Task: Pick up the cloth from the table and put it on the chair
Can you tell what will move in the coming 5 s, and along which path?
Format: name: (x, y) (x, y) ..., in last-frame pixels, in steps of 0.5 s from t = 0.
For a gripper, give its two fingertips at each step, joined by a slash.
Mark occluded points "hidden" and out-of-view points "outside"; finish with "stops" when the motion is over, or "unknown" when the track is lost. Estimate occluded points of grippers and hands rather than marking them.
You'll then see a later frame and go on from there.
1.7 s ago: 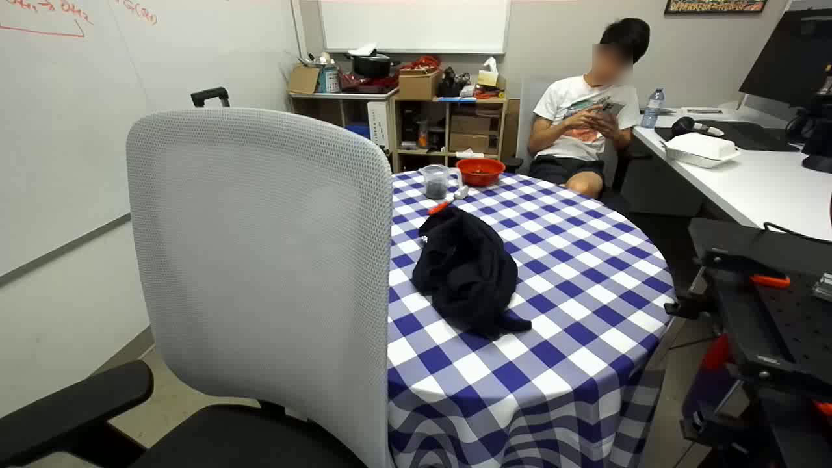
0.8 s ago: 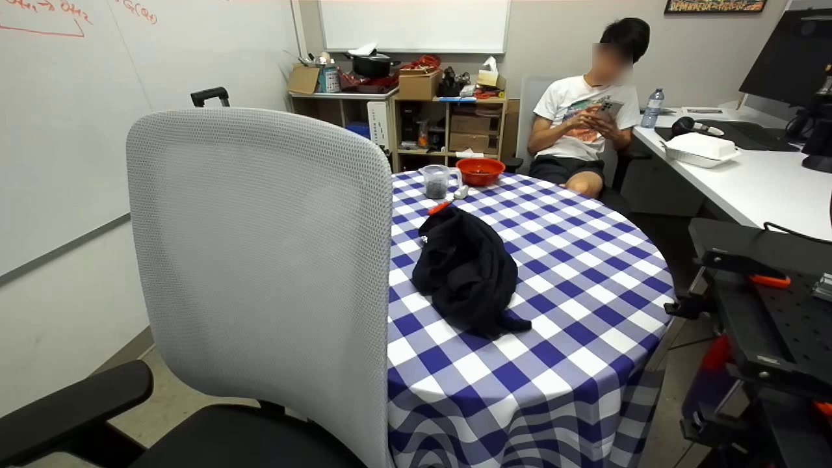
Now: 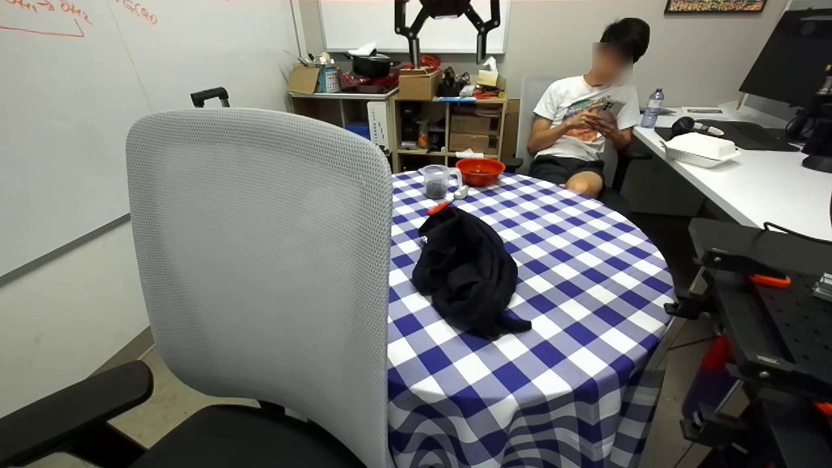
gripper: (476, 63)/(420, 67) (454, 80)/(402, 80) (446, 95)/(400, 92) (423, 124)/(394, 112) (430, 164)/(410, 147) (445, 185)/(424, 167) (449, 206)/(429, 189) (456, 216)/(437, 200) (457, 225)/(439, 208) (456, 231)/(443, 219) (451, 228)/(448, 225)

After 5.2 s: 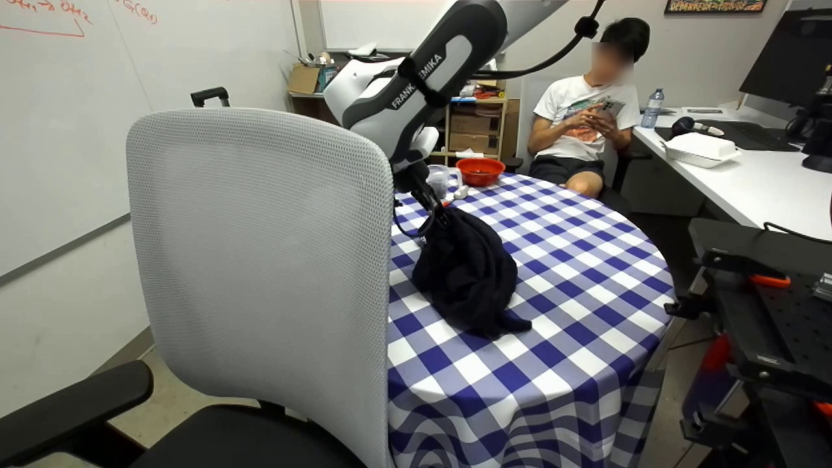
black cloth: (467, 272) (448, 252) (428, 224) (381, 177) (345, 137) (304, 104) (252, 75) (228, 68) (209, 95) (214, 147) (240, 181)
gripper: (447, 224)/(447, 223) (424, 178)/(423, 178) (386, 121)/(385, 121) (349, 44)/(349, 43) outside outside outside outside outside (151, 125)/(124, 127) (169, 120)/(76, 136)

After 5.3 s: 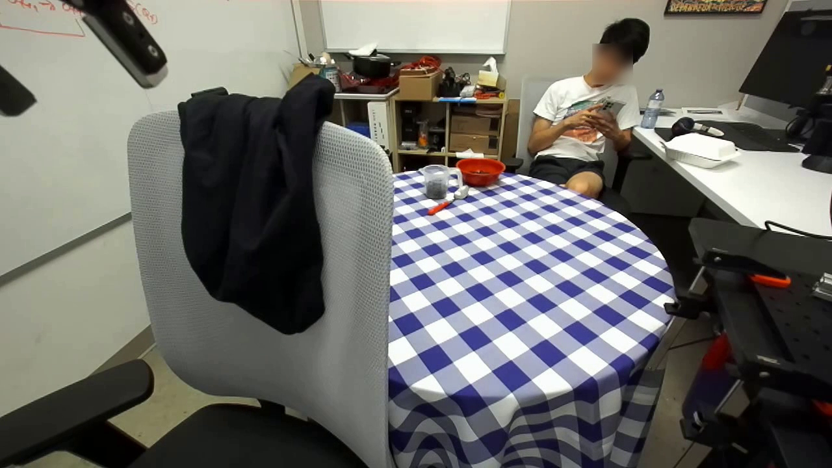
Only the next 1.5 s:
gripper: (159, 79)/(34, 103) outside outside (389, 19)/(333, 35)

